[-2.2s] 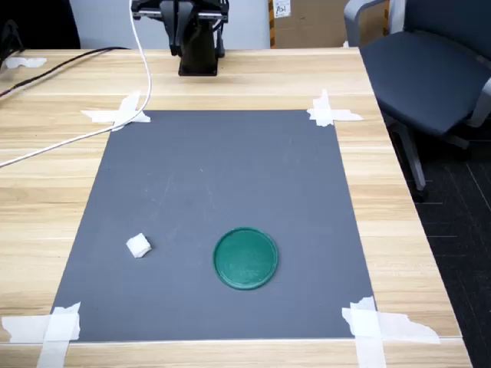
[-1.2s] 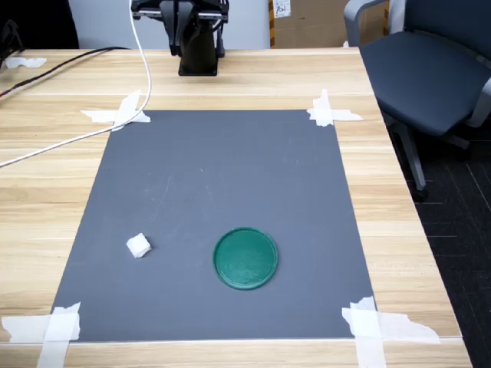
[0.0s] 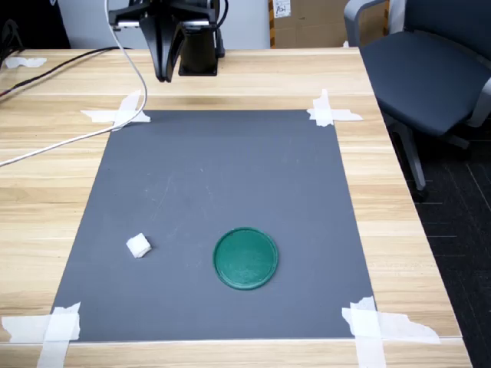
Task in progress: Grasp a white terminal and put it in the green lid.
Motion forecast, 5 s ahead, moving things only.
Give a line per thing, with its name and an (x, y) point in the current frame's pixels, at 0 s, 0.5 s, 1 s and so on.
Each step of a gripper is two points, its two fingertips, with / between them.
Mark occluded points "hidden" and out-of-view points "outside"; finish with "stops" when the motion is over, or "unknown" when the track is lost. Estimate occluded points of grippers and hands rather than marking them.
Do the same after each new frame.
gripper: (167, 83)/(167, 83) (157, 111)/(157, 111) (186, 125)/(186, 125) (150, 145)/(147, 146) (142, 158)/(103, 164) (127, 171)/(81, 180) (137, 195)/(94, 212) (145, 213)/(109, 234) (148, 221)/(114, 244) (163, 228)/(130, 252) (157, 232)/(122, 253)

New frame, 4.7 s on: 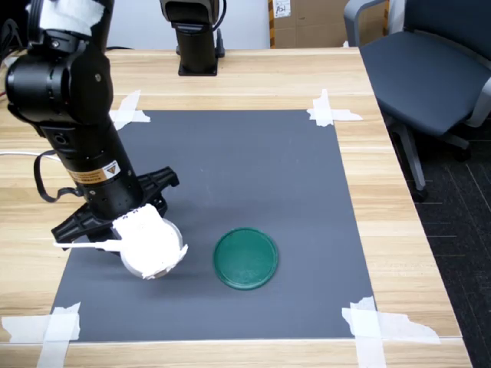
white terminal: hidden hidden hidden hidden (163, 217) (225, 211) (244, 231) (243, 248) (237, 250) stops
gripper: (160, 233)/(125, 255) (156, 231)/(123, 253) (155, 232)/(121, 254) (149, 237)/(130, 248) (149, 221)/(128, 233) (228, 202)/(213, 216) (246, 230)/(232, 245) (240, 239)/(227, 254) (252, 238)/(221, 265) (230, 160)/(214, 164) (218, 5)/(217, 5)

